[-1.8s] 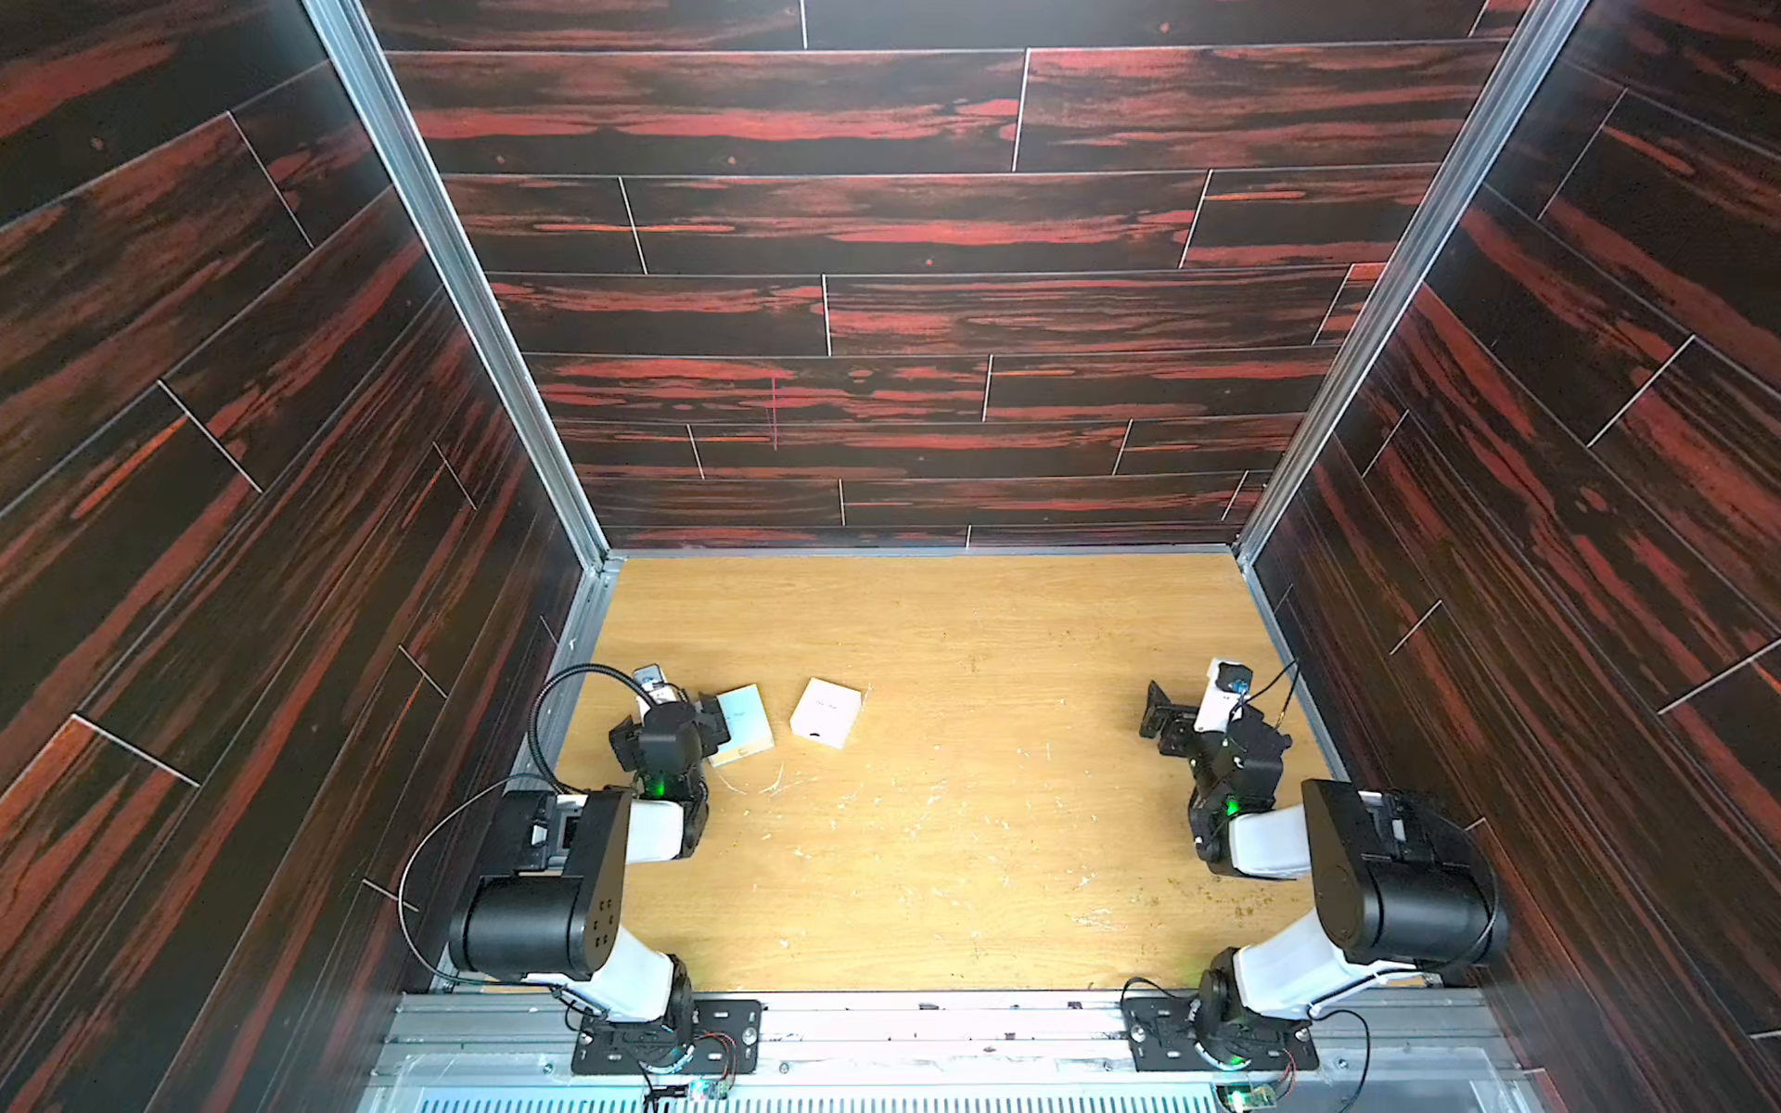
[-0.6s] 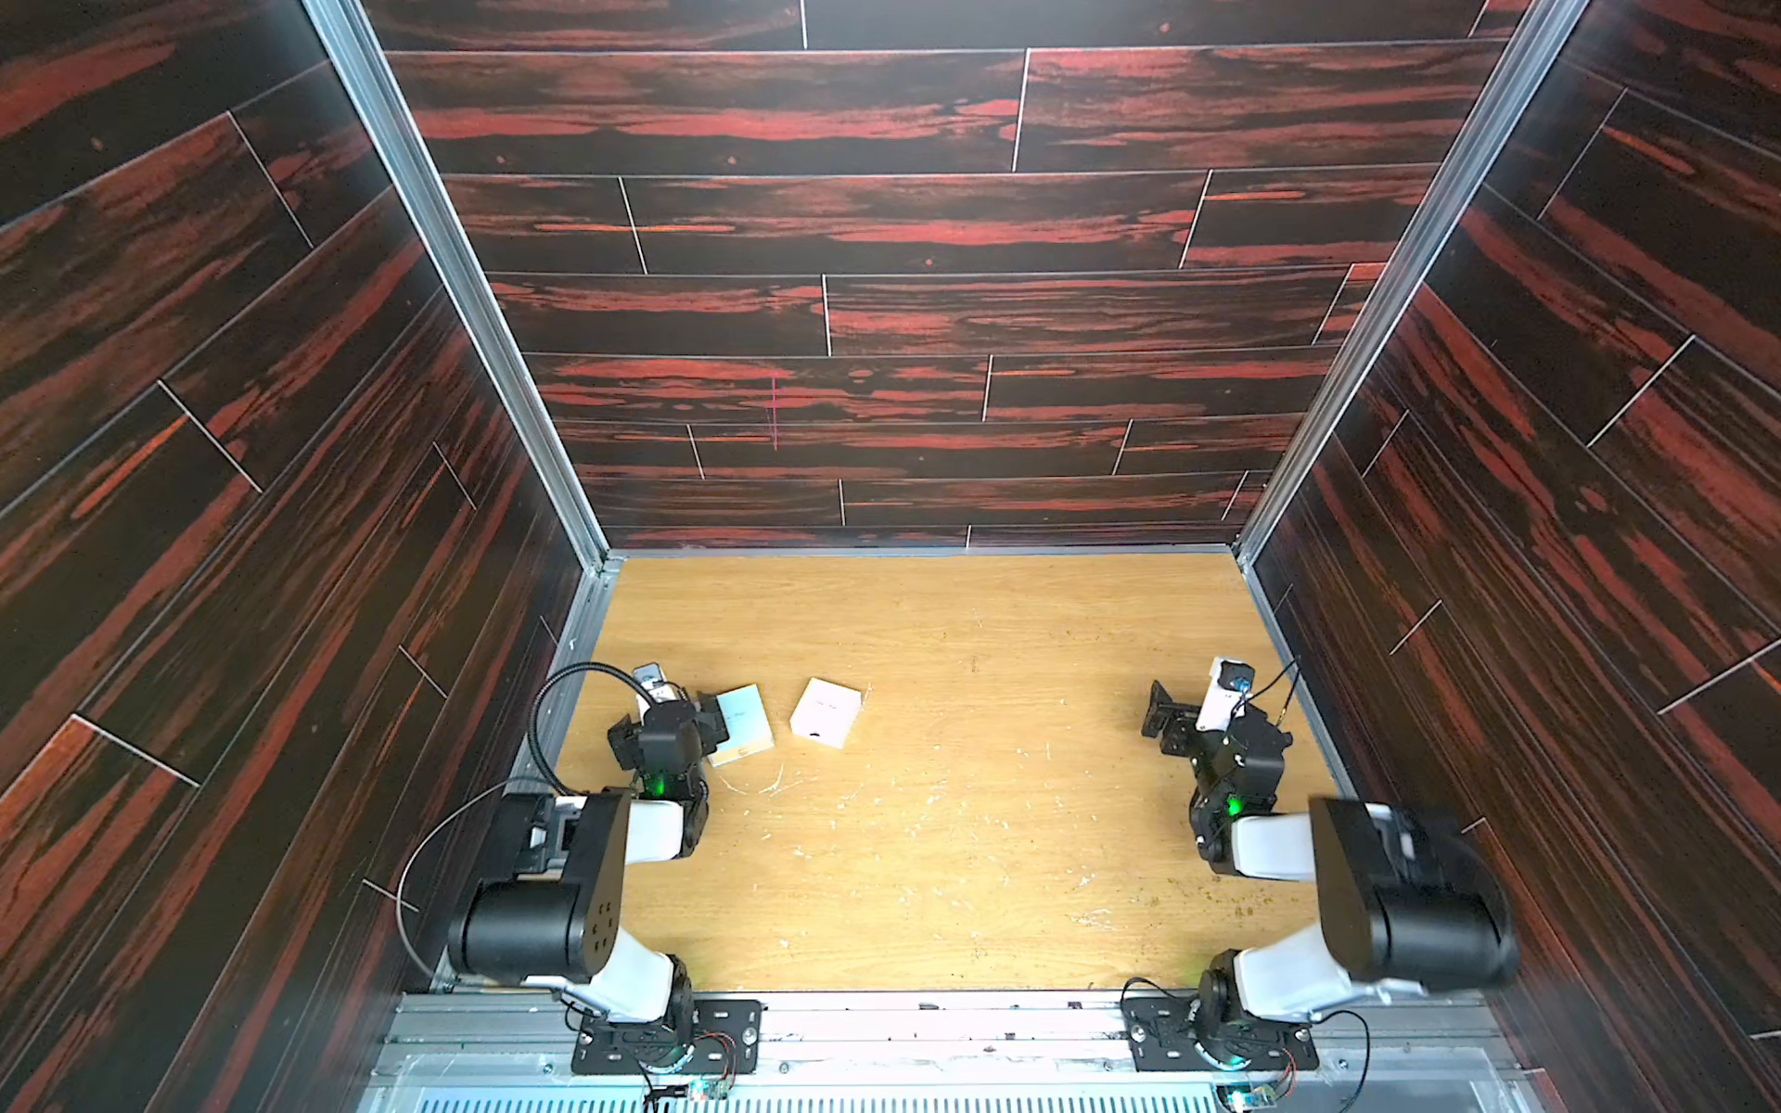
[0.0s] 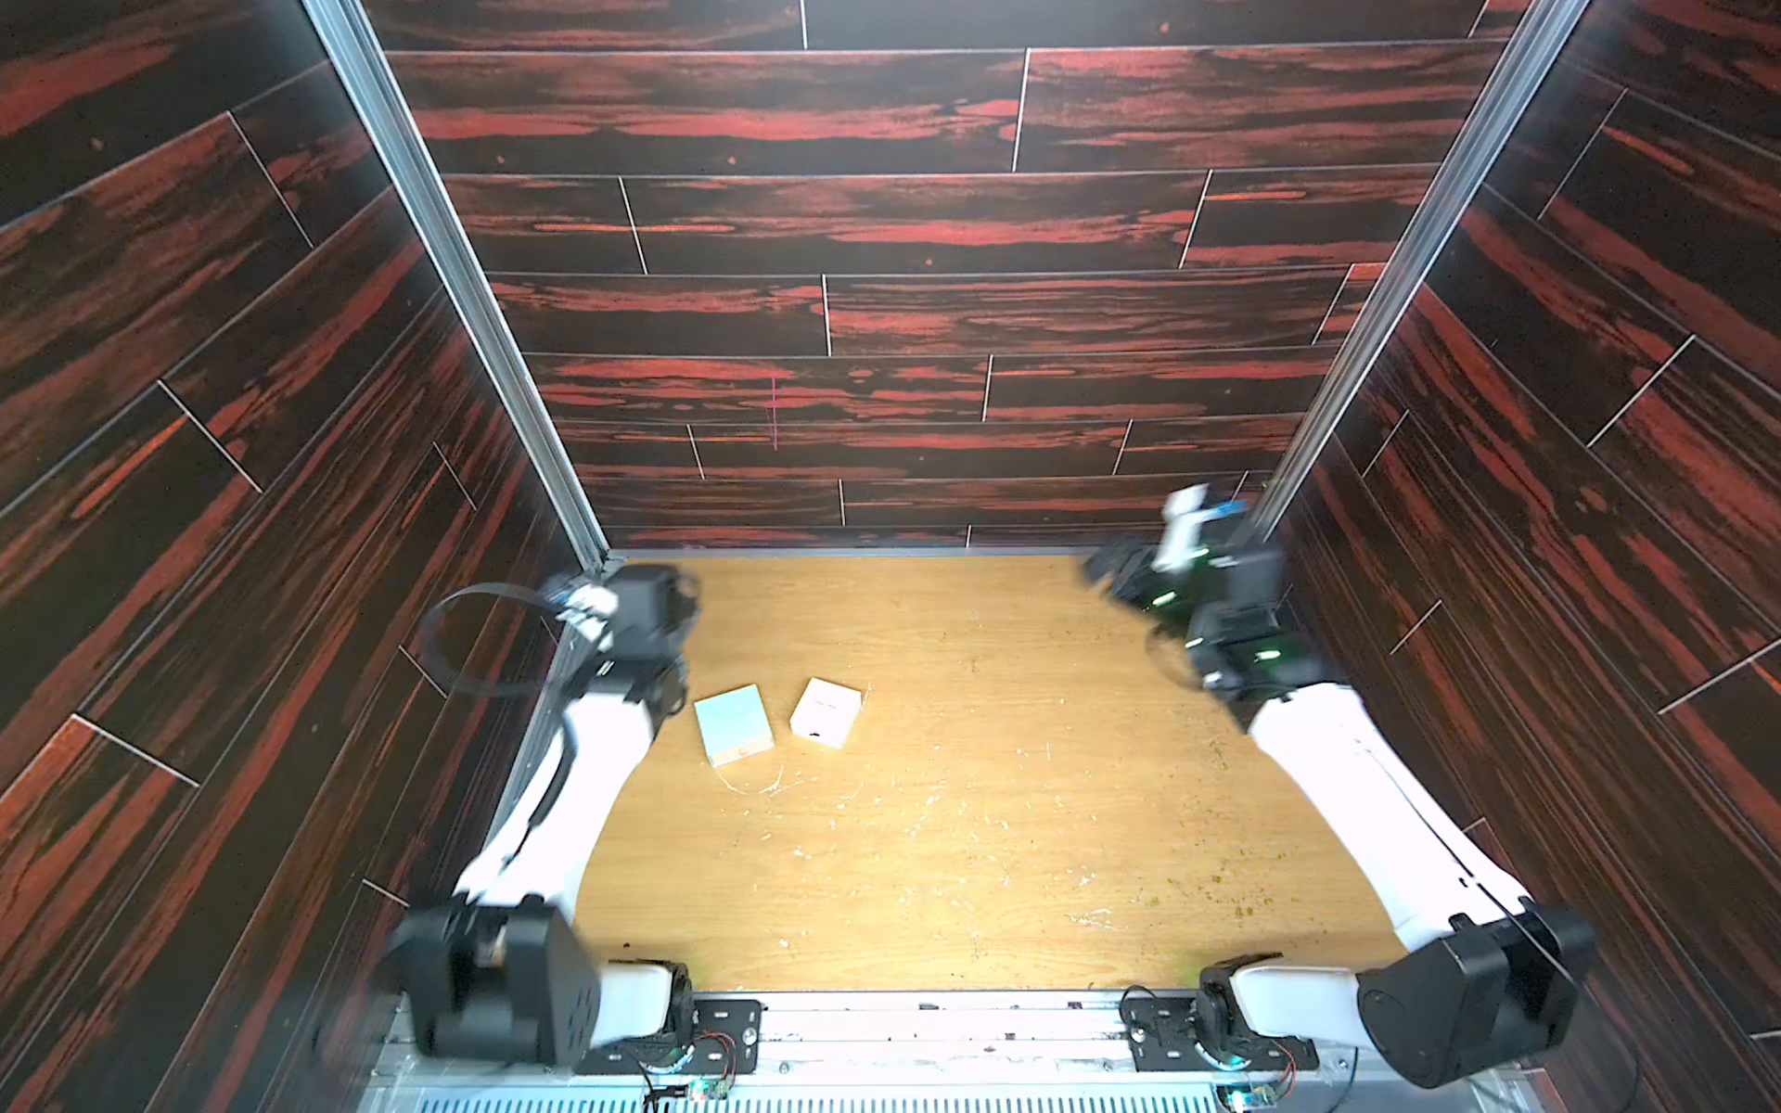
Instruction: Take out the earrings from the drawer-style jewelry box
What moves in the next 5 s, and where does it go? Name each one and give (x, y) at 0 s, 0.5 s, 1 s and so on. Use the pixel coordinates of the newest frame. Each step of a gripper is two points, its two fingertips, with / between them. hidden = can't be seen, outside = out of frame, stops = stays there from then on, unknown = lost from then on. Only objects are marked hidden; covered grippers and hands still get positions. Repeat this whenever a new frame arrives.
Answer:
white drawer-style jewelry box: (827, 712) (827, 712) (827, 712) (843, 716) (892, 733) (969, 748) stops
robot's left gripper: (621, 647)/(661, 594) (769, 683)/(804, 667) (785, 700)/(820, 690) (819, 703)/(851, 692) (868, 722)/(896, 709) (938, 742)/(965, 725) (945, 746)/(971, 727) stops
robot's right gripper: (1083, 539)/(1138, 568) (964, 747)/(1004, 748) (952, 739)/(988, 741) (942, 736)/(976, 739) (965, 741)/(1003, 747) (995, 784)/(1020, 785) (992, 789)/(1009, 794) (981, 781)/(995, 787) (976, 773)/(987, 778) stops

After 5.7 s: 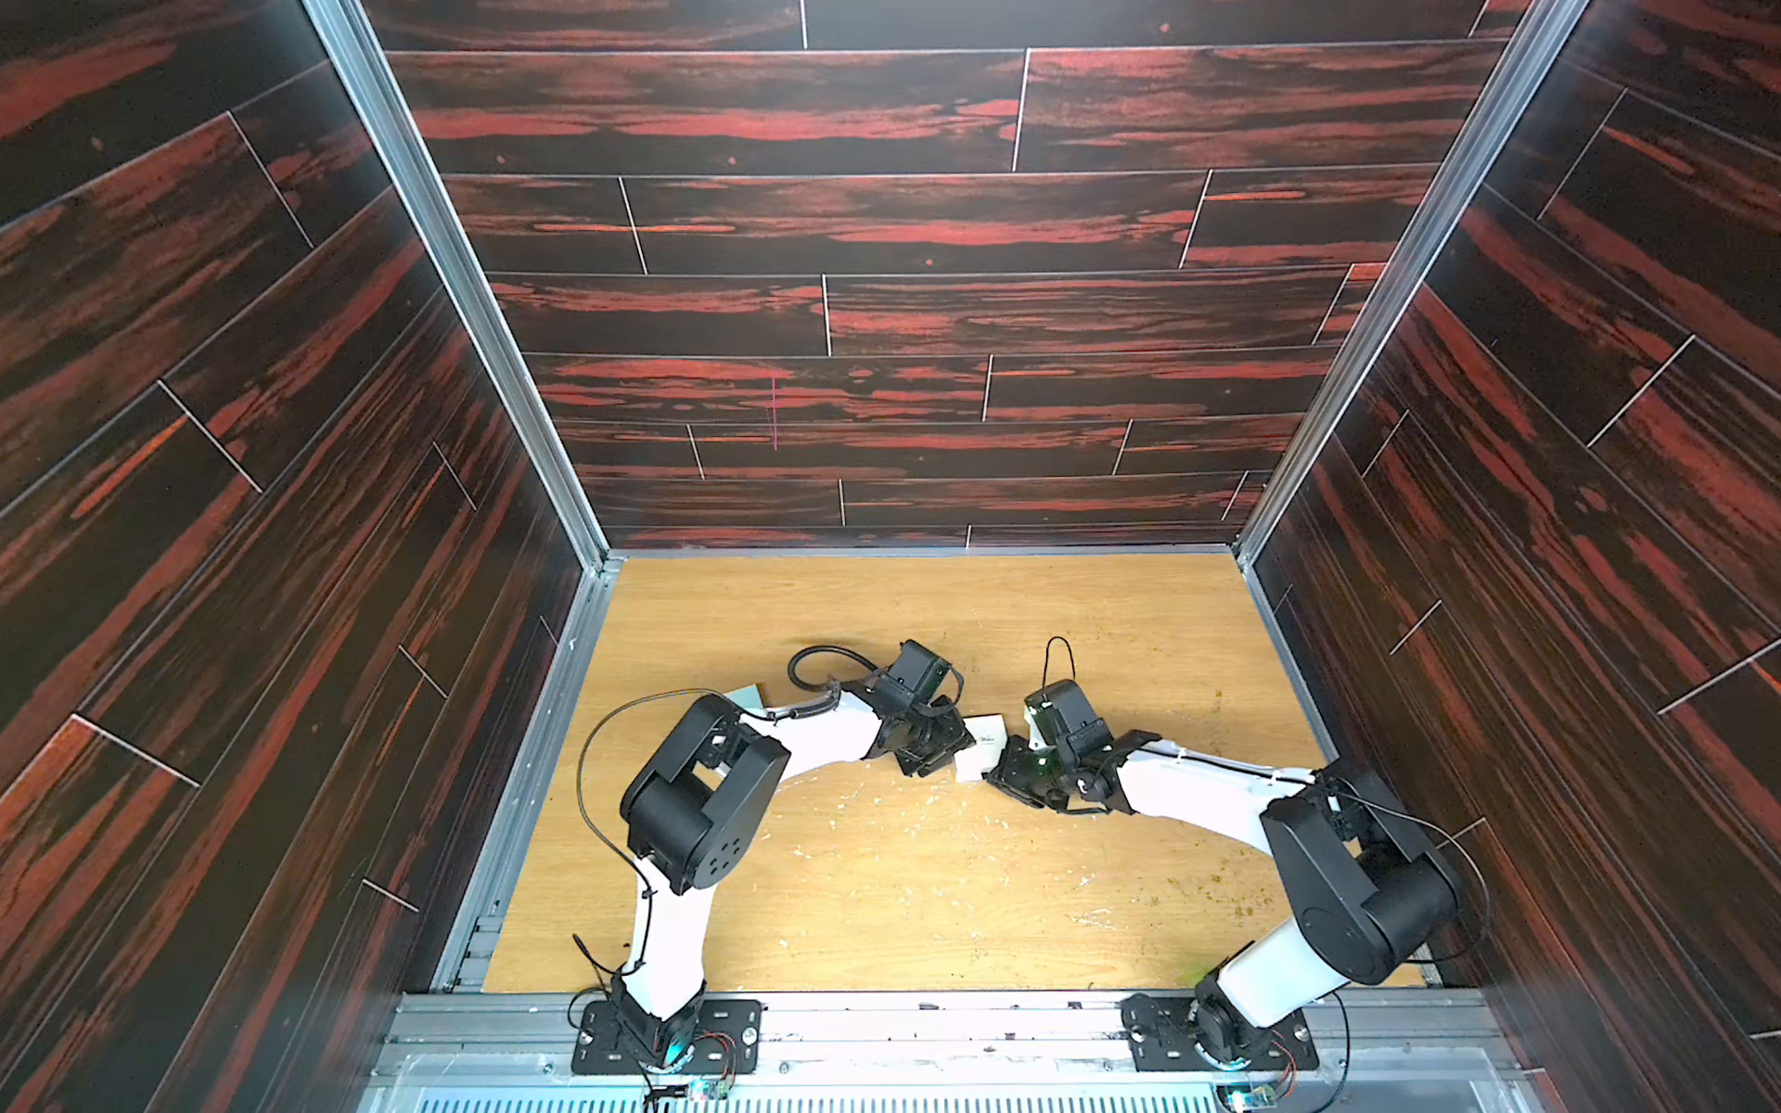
robot's right gripper: (989, 778)/(998, 782) (979, 773)/(988, 777) (986, 775)/(986, 775) (994, 786)/(994, 786) (1002, 814)/(1002, 814) (1007, 837)/(1007, 837) (997, 818)/(1011, 823) (996, 810)/(1015, 816) (1000, 789)/(1016, 792) stops

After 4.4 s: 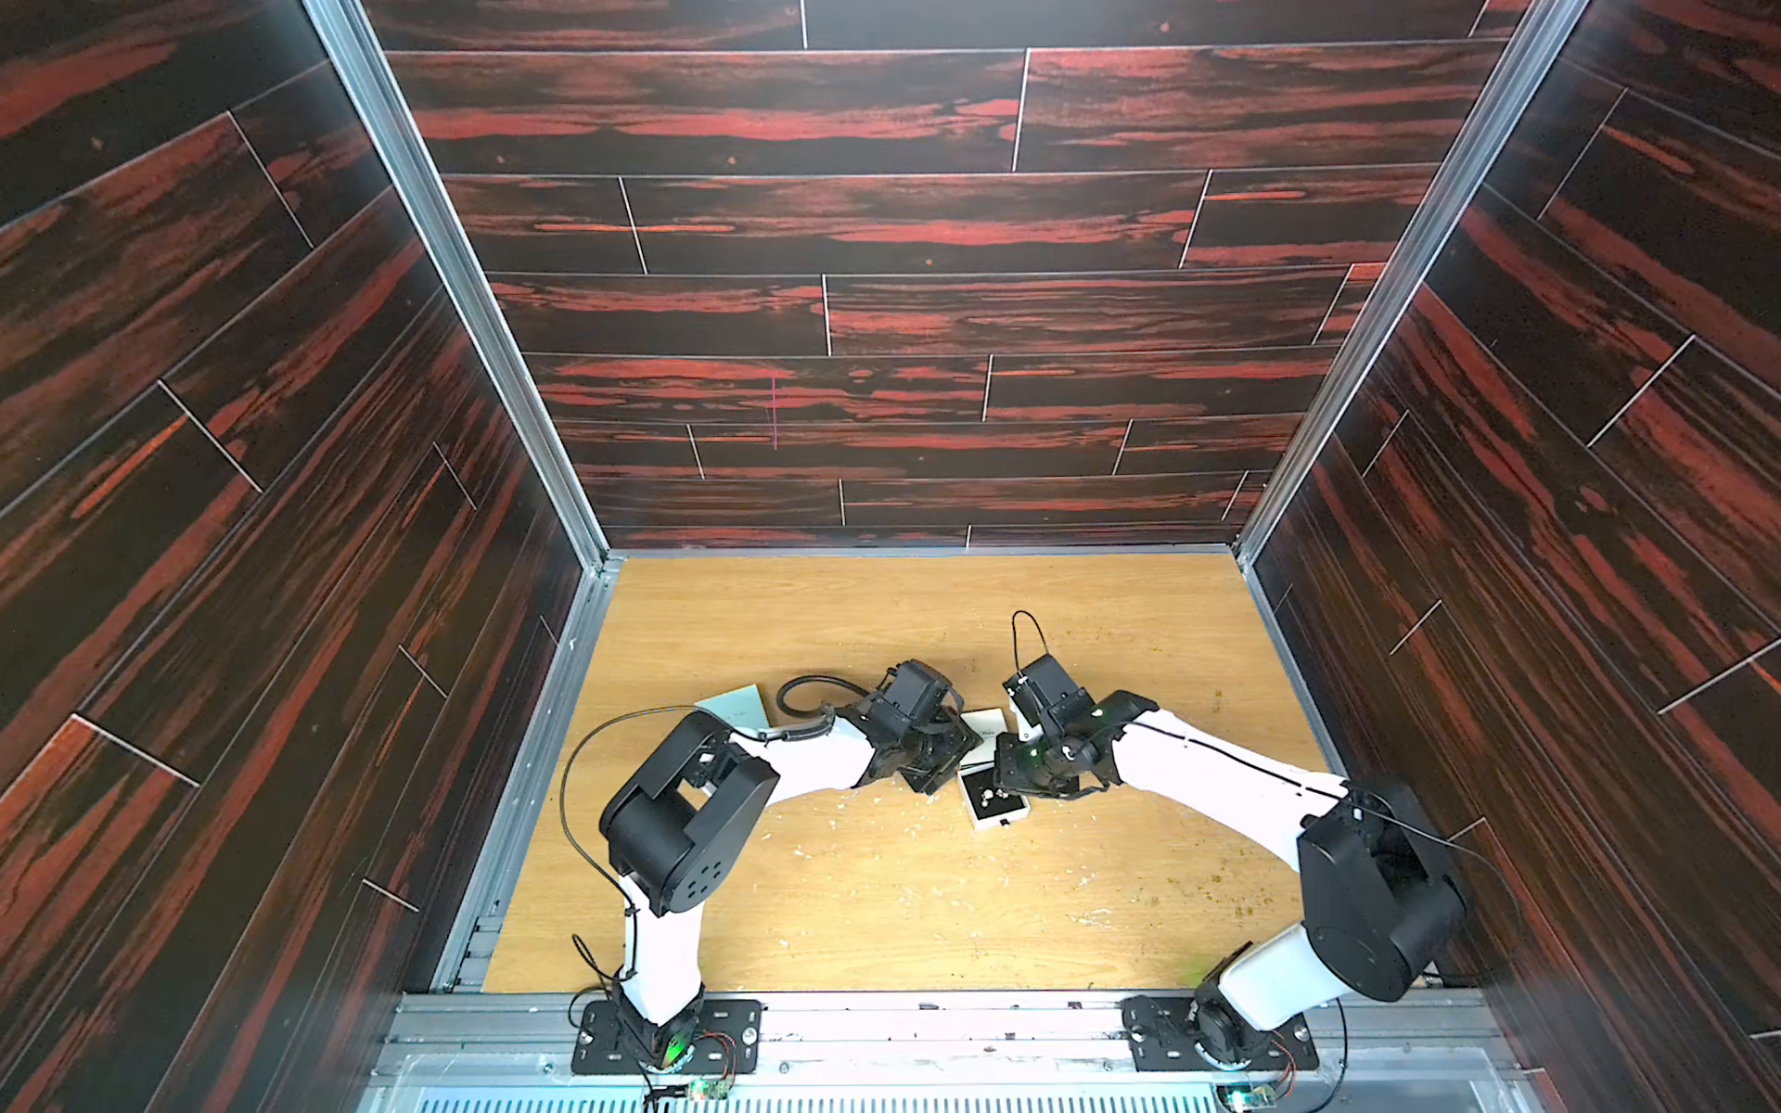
small earring: (1002, 790) hidden hidden hidden hidden hidden hidden hidden hidden (1058, 879) (1058, 879)
robot's left gripper: (955, 768)/(980, 740) (963, 765)/(982, 742) (955, 774)/(980, 746) (962, 769)/(982, 745) (954, 790)/(974, 772) (948, 801)/(972, 779) (967, 807)/(986, 788) (960, 803)/(979, 787) (970, 796)/(989, 781) (981, 780)/(1000, 766) (967, 794)/(984, 779)
robot's right gripper: (995, 780)/(1011, 782) (1000, 792)/(1015, 793) (1002, 797)/(1011, 797) (1005, 796)/(1009, 797) (1004, 791)/(1007, 792) (1002, 793)/(1005, 793) (1004, 795)/(1007, 796) (1013, 788)/(1016, 788) (1067, 861)/(1072, 862) (1063, 868)/(1077, 871) (1016, 801)/(1032, 801)

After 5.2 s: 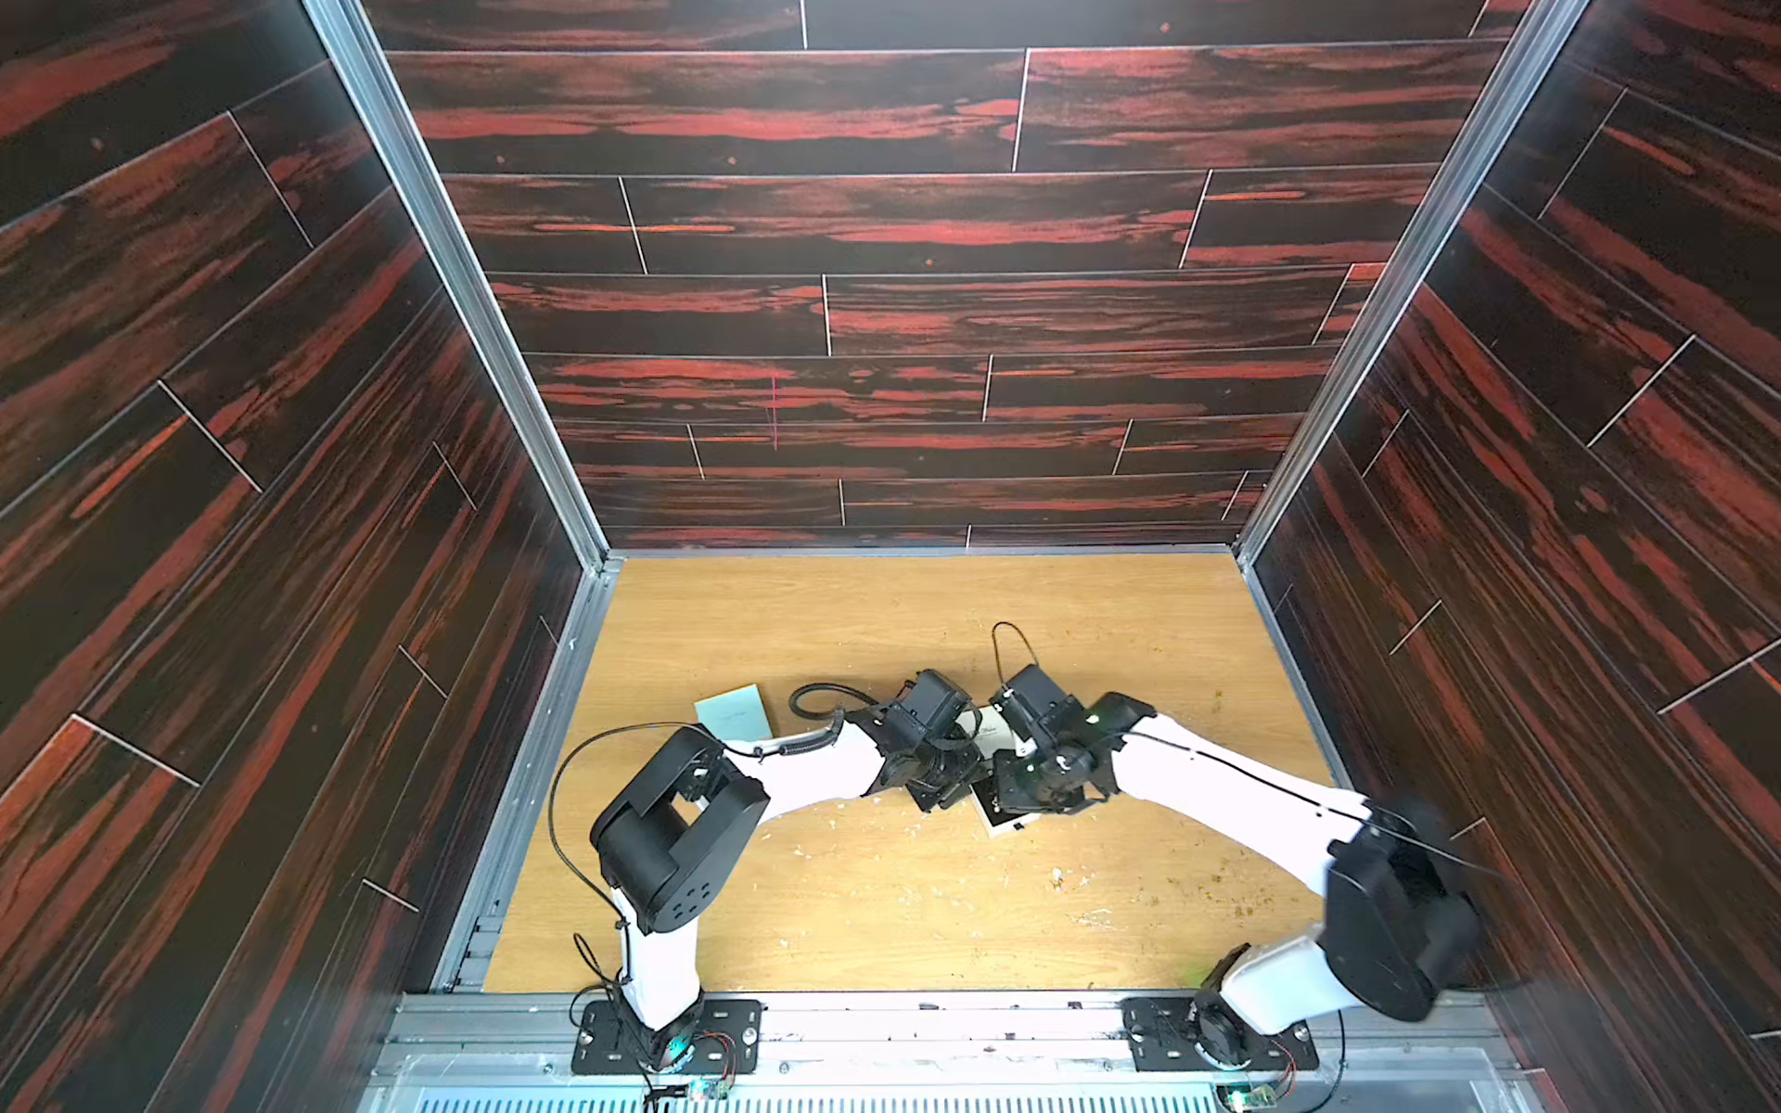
robot's right gripper: (1002, 799)/(1017, 799) (990, 807)/(1003, 807) (993, 812)/(1005, 812) (992, 805)/(1003, 806) (991, 803)/(1001, 804) (996, 806)/(1001, 806) (998, 797)/(1001, 797) (999, 796)/(1001, 796) (1016, 803)/(1018, 803) (1072, 876)/(1075, 876) (1064, 876)/(1076, 878)

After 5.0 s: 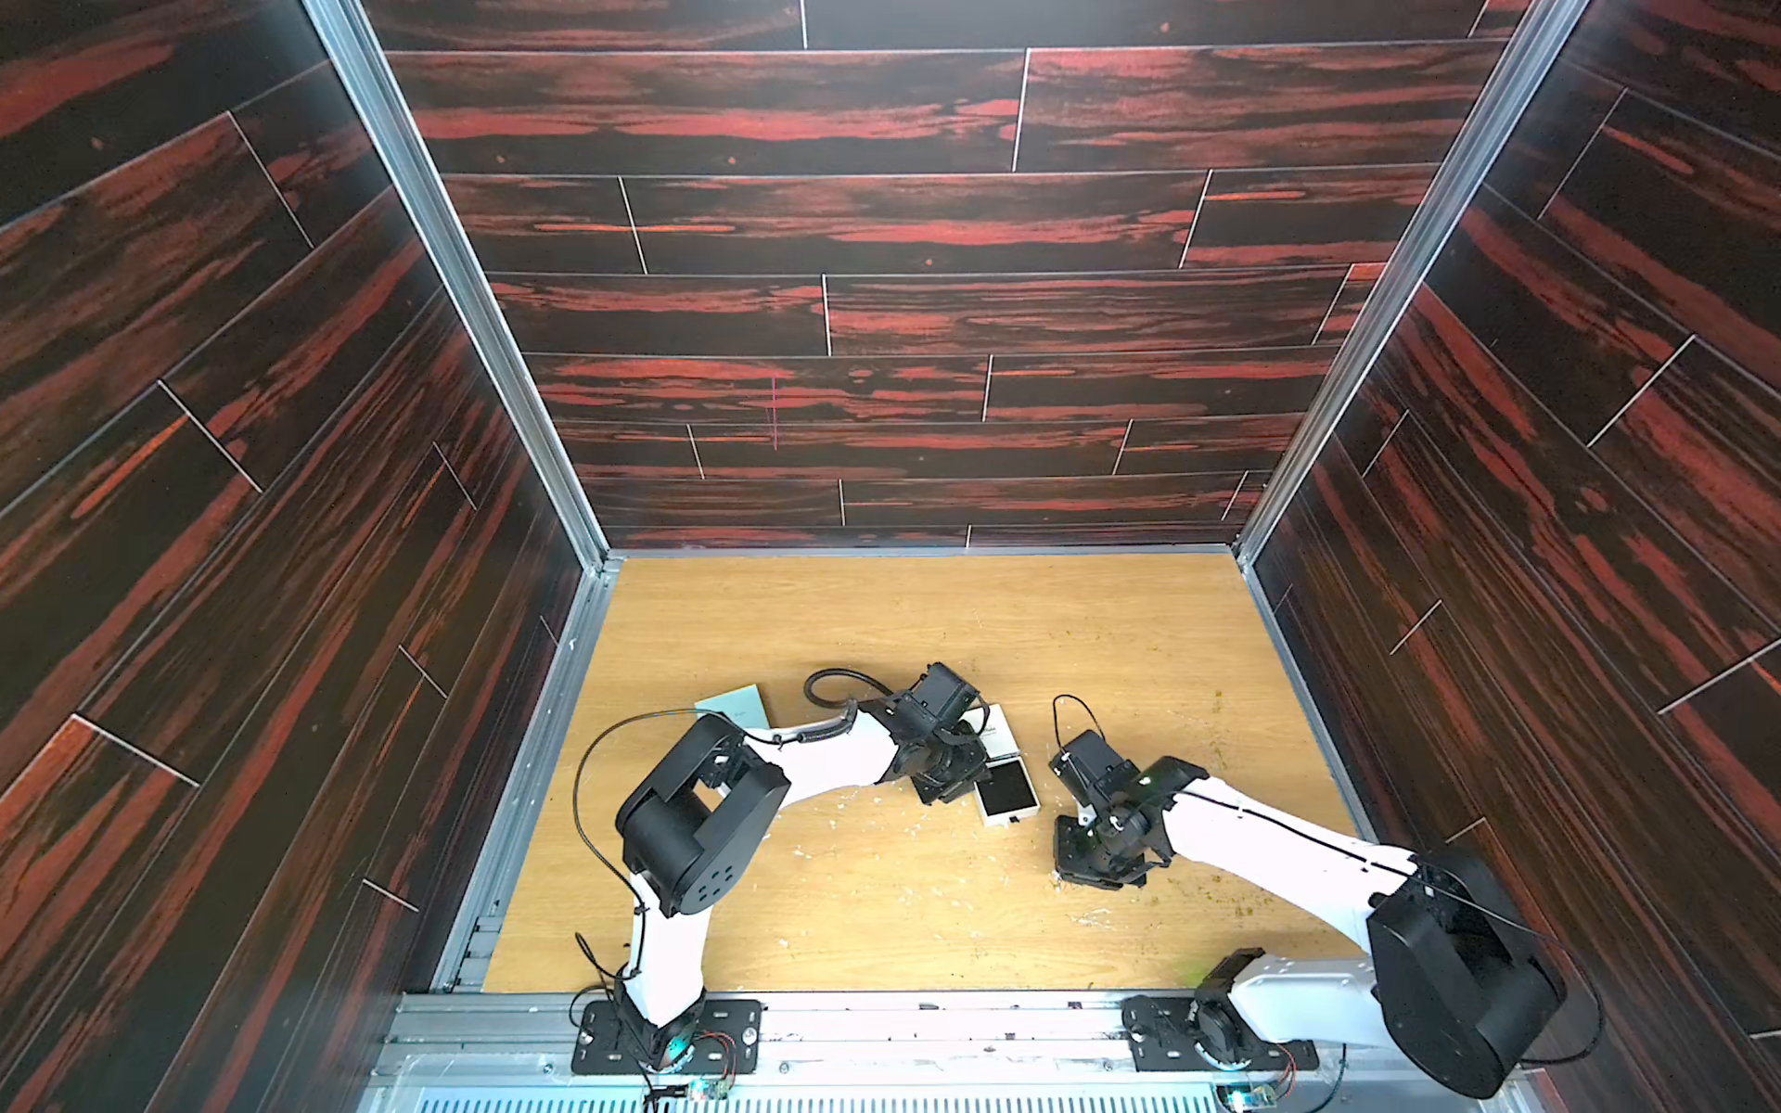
robot's left gripper: (976, 786)/(991, 774) (963, 782)/(989, 762) (946, 751)/(971, 731) (954, 750)/(978, 732) (950, 754)/(974, 736) (946, 744)/(971, 728) (930, 710)/(959, 693) (940, 723)/(965, 712) stops
robot's right gripper: (1064, 875)/(1077, 878) (1047, 834)/(1062, 837) (1039, 817)/(1050, 819) (1044, 806)/(1053, 808) (1047, 814)/(1056, 817) (1028, 834)/(1037, 836) (1020, 829)/(1029, 831) (1017, 827)/(1025, 829) (1011, 813)/(1020, 816) (1014, 803)/(1022, 805) (1006, 786)/(1014, 788)

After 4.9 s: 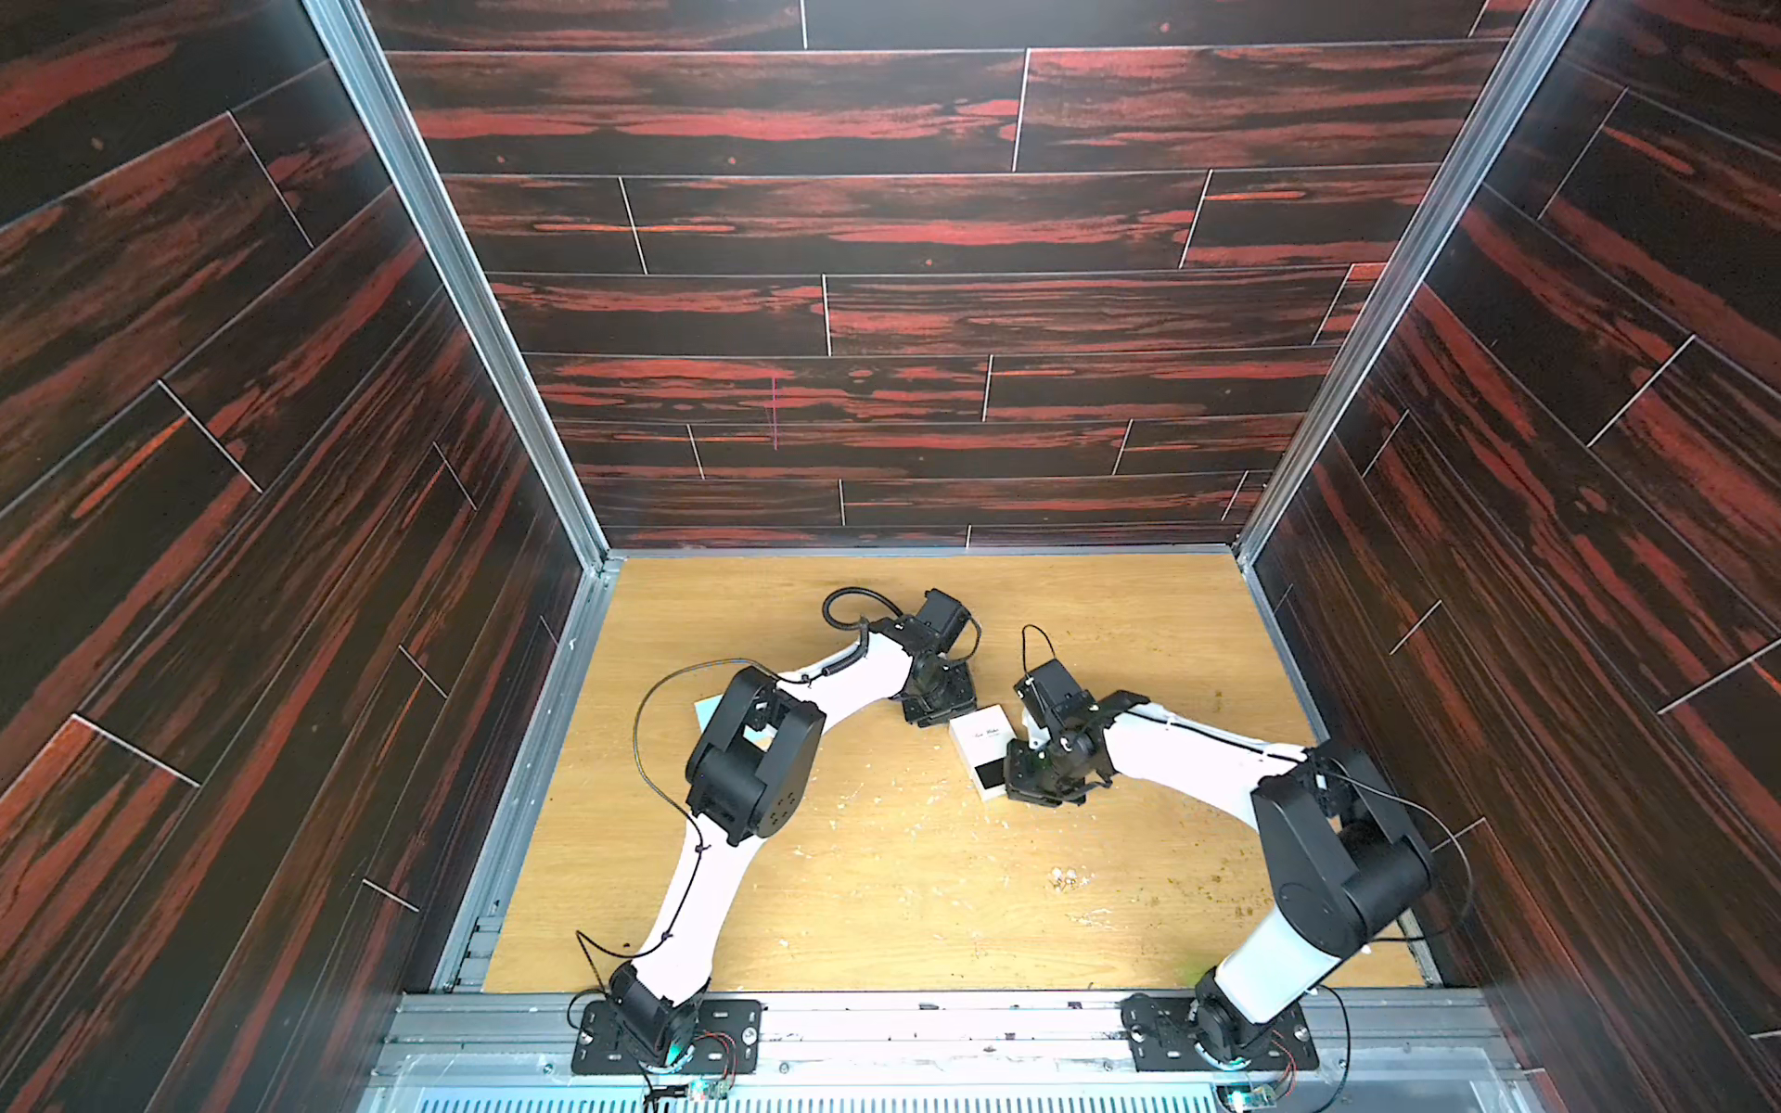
light blue jewelry box: (735, 723) (735, 723) (735, 723) (735, 723) (735, 723) (735, 723) (735, 723) (764, 727) (801, 732) (843, 737) (888, 751)
robot's left gripper: (950, 719)/(976, 710) (952, 719)/(977, 710) (962, 705)/(990, 693) (964, 684)/(997, 671) (821, 655)/(857, 627) (666, 746)/(686, 697) (679, 728)/(693, 685) (703, 732)/(717, 695) (750, 738)/(767, 704) (807, 738)/(829, 706) (851, 748)/(876, 718)
robot's right gripper: (1010, 793)/(1017, 795) (996, 768)/(1003, 769) (995, 758)/(1002, 760) (1004, 747)/(1012, 749) (975, 698)/(998, 703) (903, 689)/(922, 697) (887, 692)/(905, 700) (885, 696)/(904, 702) (900, 707)/(920, 712) (935, 735)/(958, 739) (968, 768)/(992, 769)

